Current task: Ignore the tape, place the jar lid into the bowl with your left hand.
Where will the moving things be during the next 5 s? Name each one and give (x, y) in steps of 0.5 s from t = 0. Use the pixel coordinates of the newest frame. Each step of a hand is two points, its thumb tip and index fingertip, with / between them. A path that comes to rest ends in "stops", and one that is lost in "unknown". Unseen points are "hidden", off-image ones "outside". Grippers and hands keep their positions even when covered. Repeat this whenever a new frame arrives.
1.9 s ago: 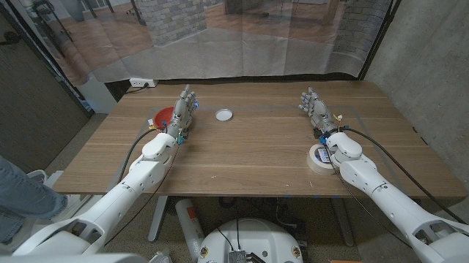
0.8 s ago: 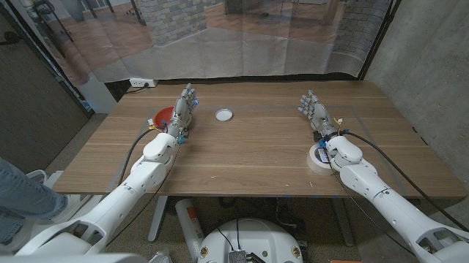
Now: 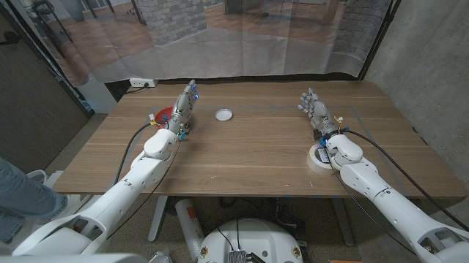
left robot hand: (194, 85)/(193, 80) (195, 83)/(196, 78) (195, 81)/(196, 78) (198, 79)/(196, 76) (202, 78)/(196, 75) (205, 78)/(198, 74) (208, 78)/(199, 72) (211, 79)/(200, 71) (214, 79)/(202, 70) (216, 80)/(204, 69) (219, 81)/(207, 69)

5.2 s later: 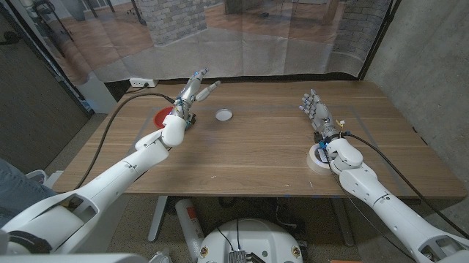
left robot hand: (220, 82)/(208, 69) (221, 84)/(209, 69) (223, 89)/(210, 71) (226, 91)/(212, 74) (227, 94)/(214, 76) (228, 96)/(215, 78) (229, 99)/(216, 80) (230, 101)/(218, 82) (231, 103)/(221, 85) (231, 106)/(222, 87) (230, 109)/(223, 90)

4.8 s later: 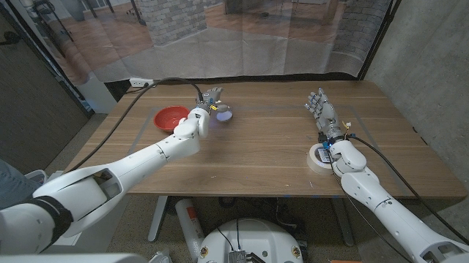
left robot hand: (229, 108)/(222, 88) (231, 111)/(224, 91) (231, 112)/(225, 94) (232, 113)/(227, 97) (232, 114)/(227, 100) (233, 116)/(228, 101) (235, 118)/(230, 103) (235, 117)/(230, 105) (233, 115)/(229, 106) stops

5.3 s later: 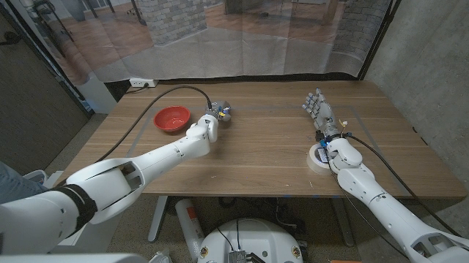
white jar lid: (224, 113) (224, 112) (224, 112) (224, 112) (224, 112) (224, 111) (224, 109) (223, 106) (222, 103) (221, 101) (220, 99)
left robot hand: (229, 113)/(228, 107) (229, 112)/(227, 106) (229, 112)/(226, 106) (229, 112)/(227, 106) (231, 112)/(228, 106) (231, 111)/(228, 106) (232, 109)/(229, 104) (231, 106)/(228, 101) (229, 102)/(226, 98) (229, 100)/(226, 95) (228, 97)/(226, 93)

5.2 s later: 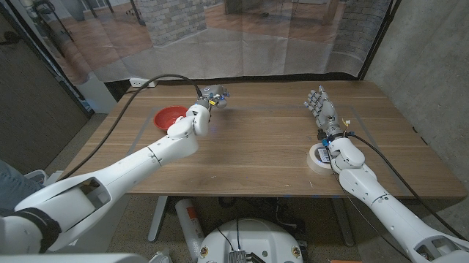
white jar lid: (220, 98) (219, 96) (217, 95) (214, 94) (210, 93) (206, 93) (200, 93) (195, 94) (190, 94) (184, 93) (177, 92)
left robot hand: (228, 96)/(226, 92) (226, 95)/(224, 90) (224, 93)/(223, 89) (221, 92)/(220, 88) (218, 90)/(216, 86) (214, 90)/(212, 86) (208, 91)/(206, 87) (203, 91)/(201, 87) (198, 91)/(196, 87) (192, 90)/(189, 86) (185, 89)/(182, 84)

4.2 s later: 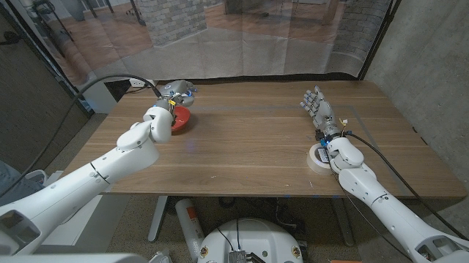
white jar lid: (188, 94) (181, 92) (175, 91) (170, 91) (166, 91) (166, 94) (167, 98) (168, 102) (170, 106) (171, 108) (173, 111)
left robot hand: (196, 91)/(193, 87) (189, 90)/(187, 85) (182, 88)/(180, 84) (178, 88)/(175, 84) (174, 89)/(171, 85) (174, 92)/(170, 87) (175, 96)/(171, 91) (176, 100)/(172, 96) (177, 104)/(174, 99) (178, 107)/(174, 102) (181, 113)/(177, 105)

